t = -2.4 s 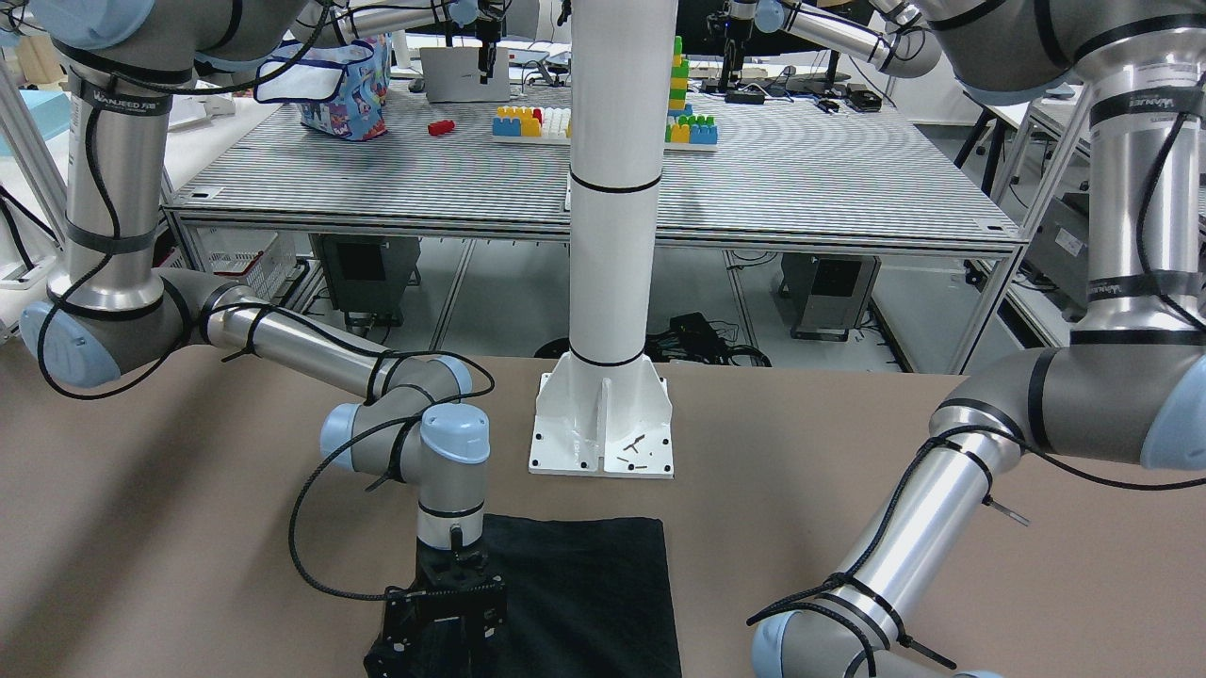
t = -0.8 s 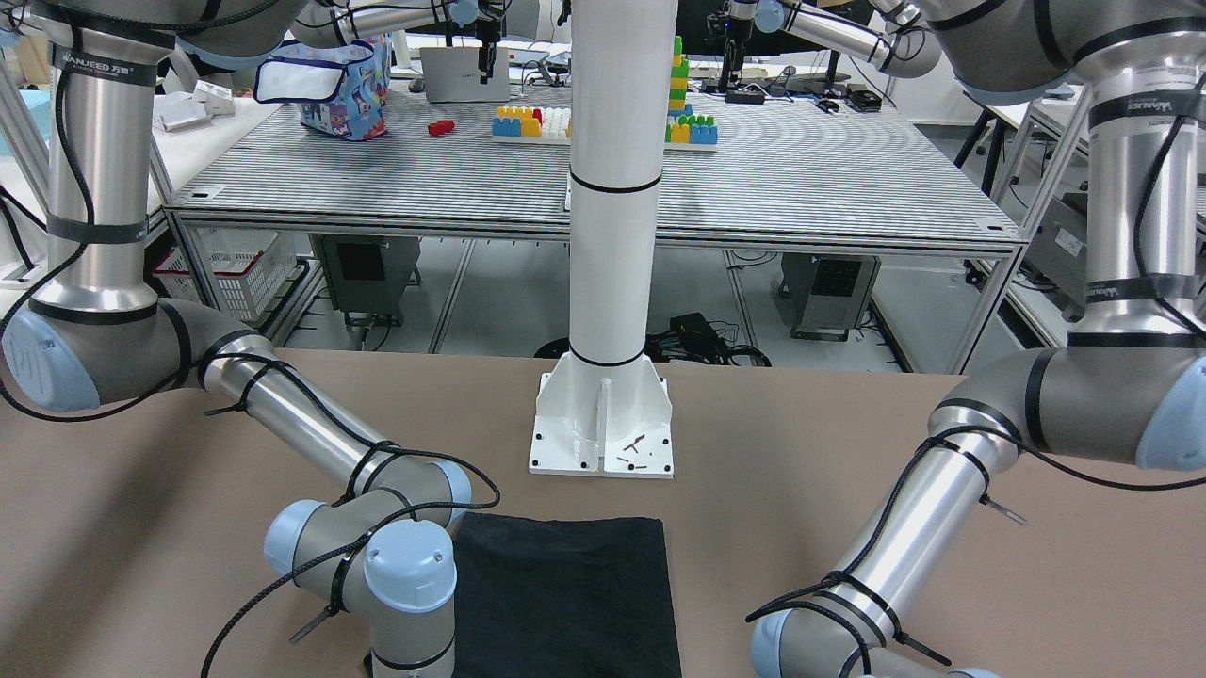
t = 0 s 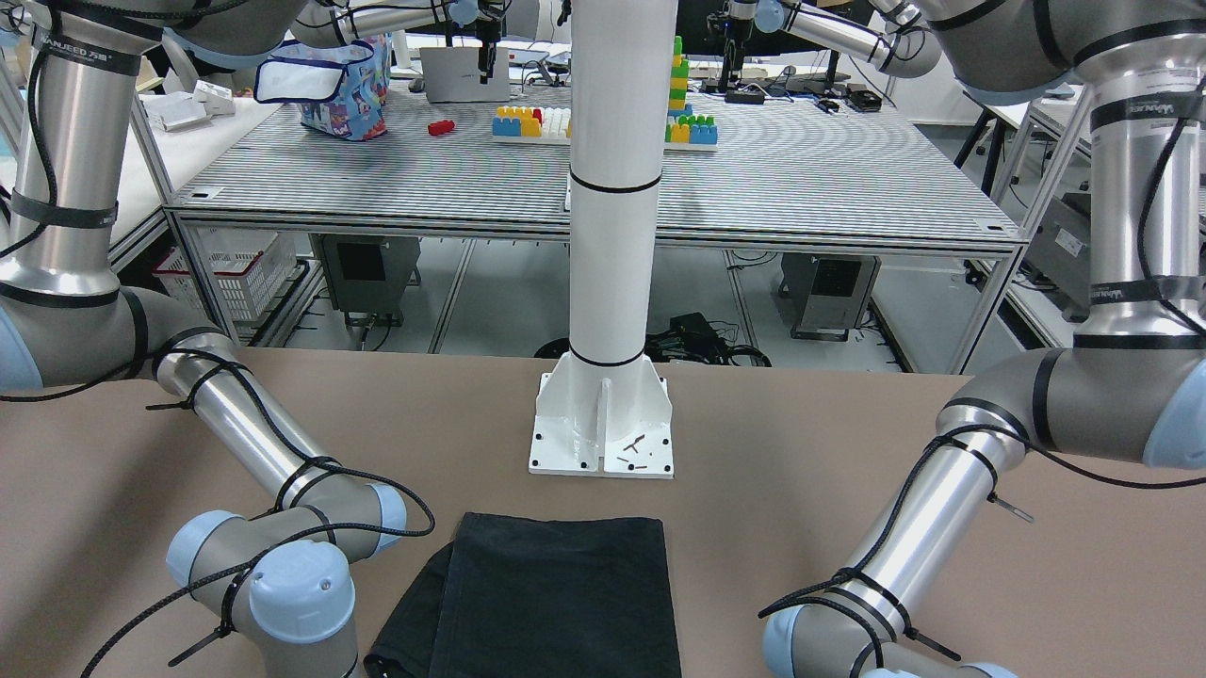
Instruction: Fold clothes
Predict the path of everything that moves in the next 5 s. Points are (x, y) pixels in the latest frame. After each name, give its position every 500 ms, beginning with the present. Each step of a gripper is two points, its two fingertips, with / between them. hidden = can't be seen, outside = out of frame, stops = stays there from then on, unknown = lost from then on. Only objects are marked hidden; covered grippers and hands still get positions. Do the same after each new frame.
left gripper: outside outside (426, 564)/(471, 567) (445, 532)/(472, 530) (449, 539)/(466, 535) (452, 545)/(462, 539) (453, 545)/(463, 540) (452, 547)/(465, 542) (444, 550)/(469, 546) (454, 542)/(473, 539) (467, 533)/(477, 530)

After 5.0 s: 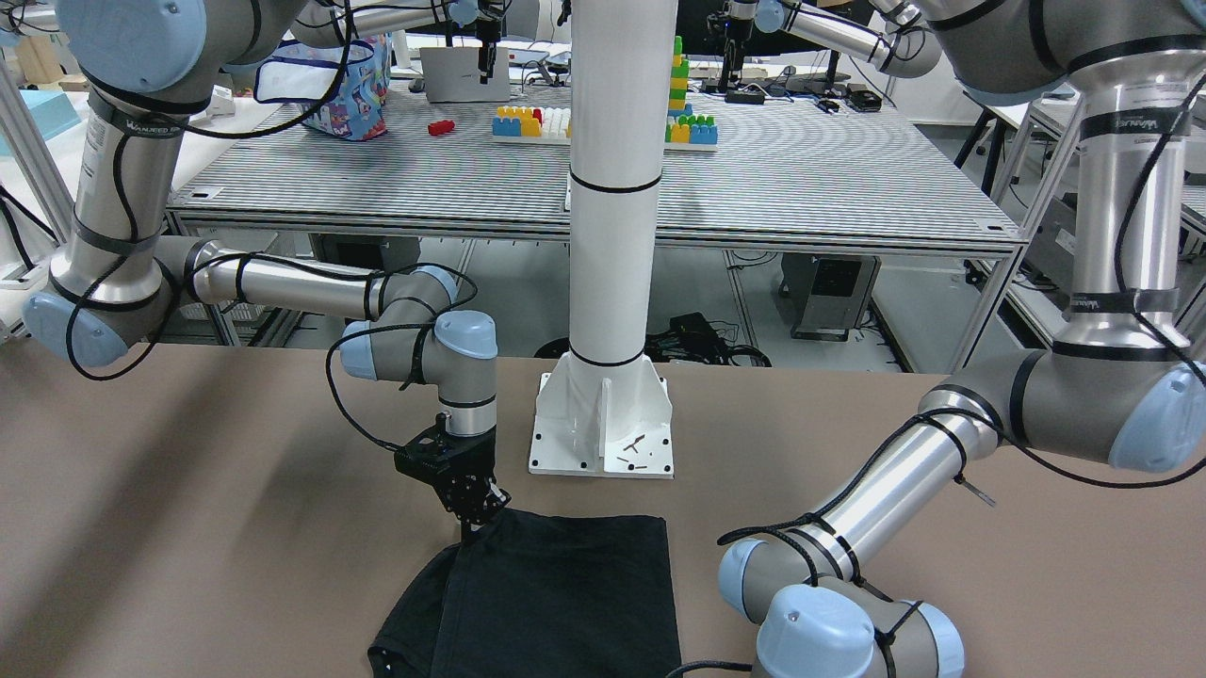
black T-shirt: (546, 599) (549, 597) (551, 595) (554, 593) (554, 592) (554, 591) (537, 612) (520, 633) hidden hidden hidden
left gripper: (467, 533)/(477, 529) (473, 525)/(482, 521) (478, 516)/(488, 512) (484, 508)/(493, 504) (484, 507)/(494, 503) (484, 507)/(494, 503) (463, 557)/(475, 551) (441, 609)/(455, 601) outside outside outside
right gripper: outside outside outside (667, 518)/(688, 529) (668, 512)/(683, 519) (669, 505)/(677, 507) (675, 573)/(684, 576) (681, 643)/(692, 646) outside outside outside

